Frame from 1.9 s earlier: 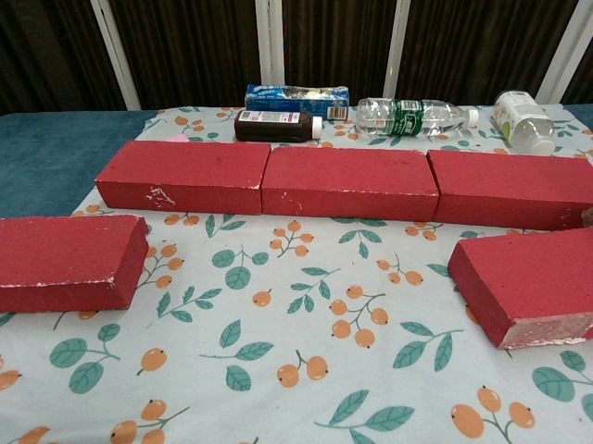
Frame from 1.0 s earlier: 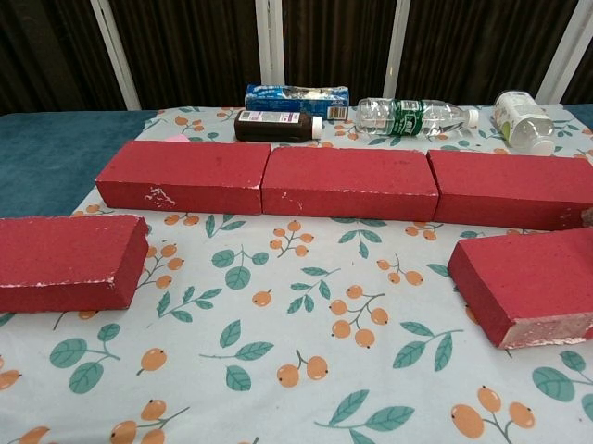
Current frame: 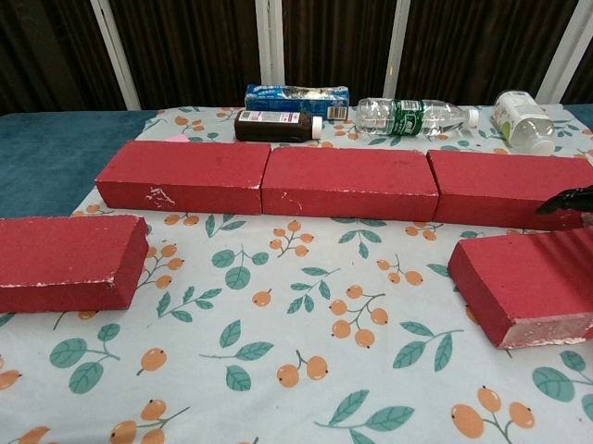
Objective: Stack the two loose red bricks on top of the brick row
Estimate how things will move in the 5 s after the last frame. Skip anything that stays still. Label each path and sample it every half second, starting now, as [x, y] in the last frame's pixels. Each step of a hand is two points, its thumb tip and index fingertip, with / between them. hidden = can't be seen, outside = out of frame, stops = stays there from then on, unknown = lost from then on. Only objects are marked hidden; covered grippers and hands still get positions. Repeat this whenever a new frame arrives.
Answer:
red brick with gray patch: [567, 282] [567, 282] [567, 282] [566, 279] [569, 268] [571, 211] [524, 151] [474, 132] [465, 139] [459, 147] [456, 154]
right robot hand: [591, 305]/[536, 213] [591, 314]/[534, 223] [591, 320]/[525, 232] [591, 316]/[521, 232] [591, 304]/[528, 221] [591, 241]/[539, 163] [556, 178]/[491, 109] [471, 154]/[443, 98] [461, 159]/[437, 106] [455, 167]/[431, 115] [452, 173]/[427, 121]

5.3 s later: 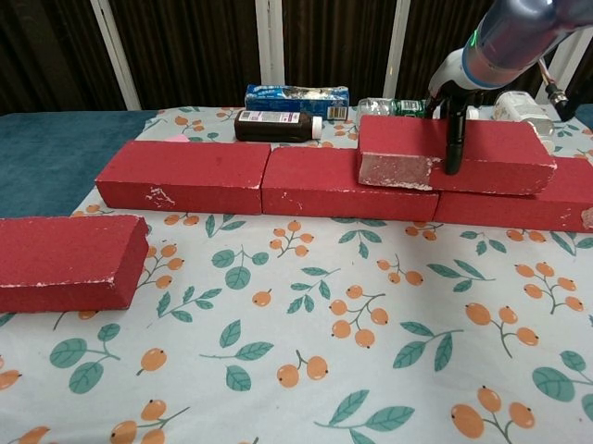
right robot hand: [451, 174]/[426, 121] [451, 179]/[427, 126] [451, 179]/[426, 125] [447, 178]/[424, 124] [441, 177]/[420, 121] [432, 169]/[412, 112] [417, 153]/[401, 91] [461, 131]/[420, 52] outside outside outside

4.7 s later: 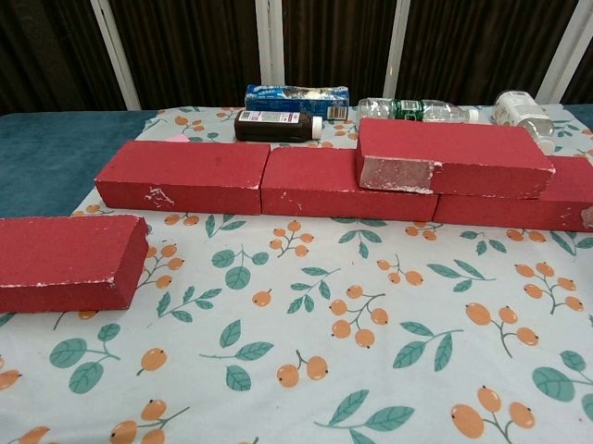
red brick with chipped edges: [39, 263] [39, 263] [39, 263] [39, 263] [39, 263] [39, 263] [39, 263] [40, 261] [44, 248] [59, 189] [113, 126]
left robot hand: outside outside outside [0, 265]/[30, 175] [0, 285]/[45, 197] [0, 294]/[55, 206] [0, 299]/[57, 211] [0, 298]/[58, 216] [1, 283]/[62, 206] [15, 222]/[80, 145] [82, 149]/[138, 85]

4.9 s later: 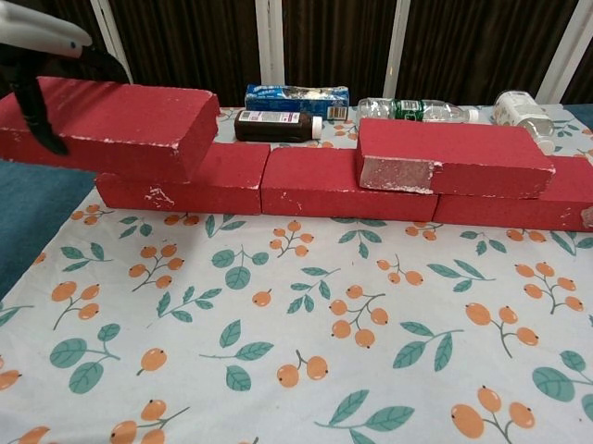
red brick with chipped edges: [97, 129] [177, 115] [212, 129] [233, 136] [251, 142] [257, 143] [260, 143] [266, 145] [270, 146] [274, 148] [276, 151]
left robot hand: [65, 153]/[126, 86] [149, 132]/[188, 80] [189, 146]/[224, 95] [212, 154]/[245, 103] [232, 160]/[262, 109] [239, 161]/[266, 109] [243, 161]/[269, 108] [249, 163]/[275, 110] [252, 165]/[277, 111] [256, 167]/[280, 113] [258, 170]/[281, 117]

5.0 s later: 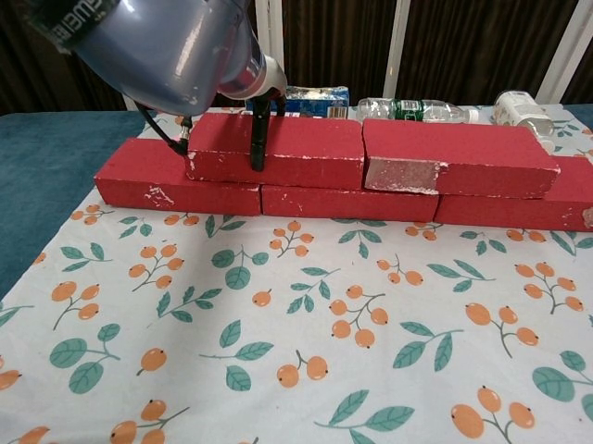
left robot hand: [258, 170]/[281, 117] [258, 171]/[281, 116] [258, 169]/[281, 113] [249, 152]/[273, 93] [200, 108]/[229, 40] [120, 128]/[142, 99] [132, 166]/[158, 131] [151, 181]/[177, 146] [156, 182]/[181, 146] [158, 181]/[184, 145] [163, 183]/[188, 146]

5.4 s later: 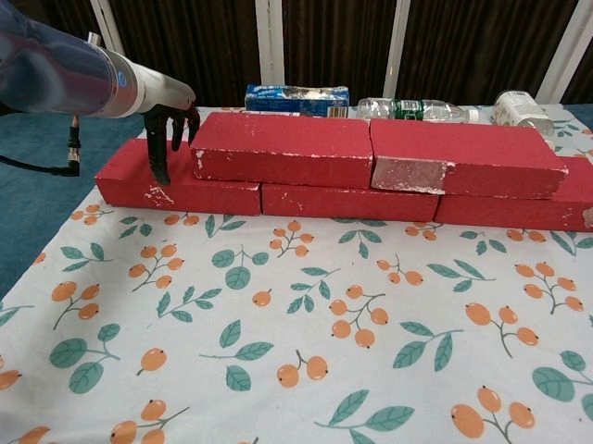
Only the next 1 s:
left robot hand: [166, 184]/[192, 147] [142, 172]/[166, 139] [50, 169]/[74, 85]

